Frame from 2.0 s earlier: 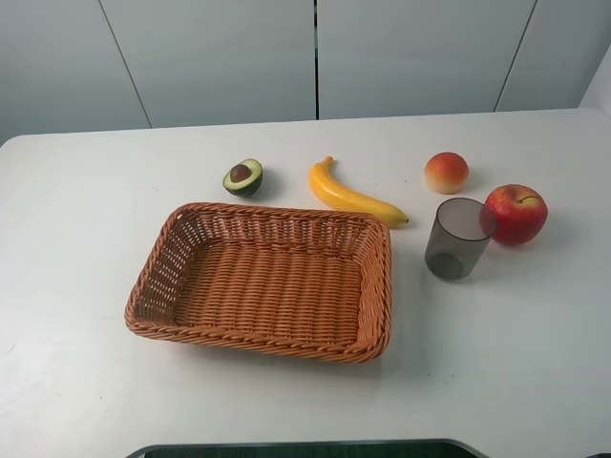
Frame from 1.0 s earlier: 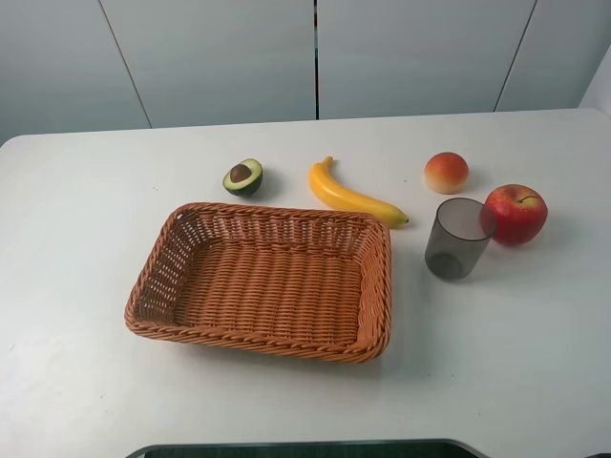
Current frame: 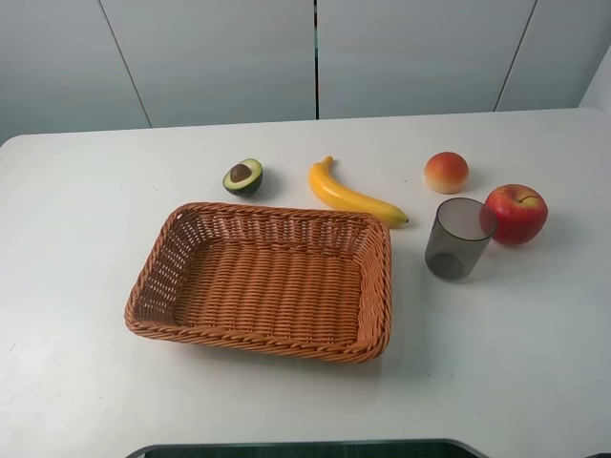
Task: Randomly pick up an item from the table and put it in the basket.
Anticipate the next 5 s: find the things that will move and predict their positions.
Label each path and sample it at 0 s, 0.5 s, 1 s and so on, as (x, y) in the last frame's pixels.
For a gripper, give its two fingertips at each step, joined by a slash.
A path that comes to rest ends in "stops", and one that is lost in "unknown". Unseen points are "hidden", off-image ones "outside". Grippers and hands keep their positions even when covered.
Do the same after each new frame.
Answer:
yellow banana: (351, 198) (351, 198) (351, 198) (351, 198) (351, 198) (351, 198) (358, 200) (371, 184) (382, 154) (371, 113) (304, 143)
black robot gripper: outside (398, 130)/(475, 114) (343, 127)/(413, 111) (289, 145)/(354, 131) (293, 173)/(354, 160) (303, 195)/(360, 179) (317, 204)/(357, 188) (331, 184)/(355, 168) (339, 156)/(363, 137) (317, 121)/(342, 101) (245, 160)/(270, 136)

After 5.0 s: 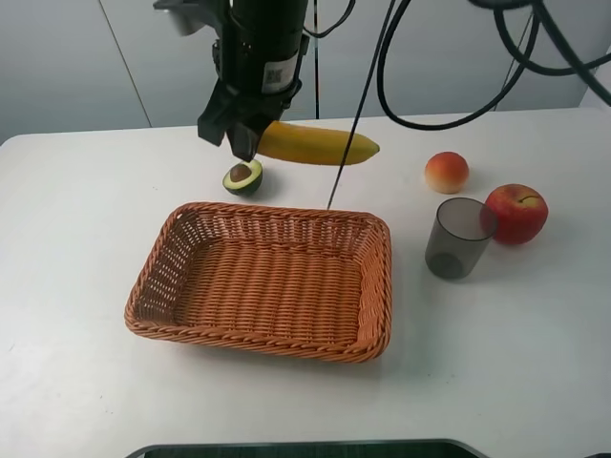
yellow banana: (304, 143) (312, 231) (297, 252) (281, 262) (269, 276) stops
black robot gripper: (245, 160)/(270, 136) (245, 267)/(273, 254) (237, 300)/(269, 277) (231, 304)/(261, 269) (263, 262)/(303, 220) (369, 146)/(449, 126) outside outside outside outside outside

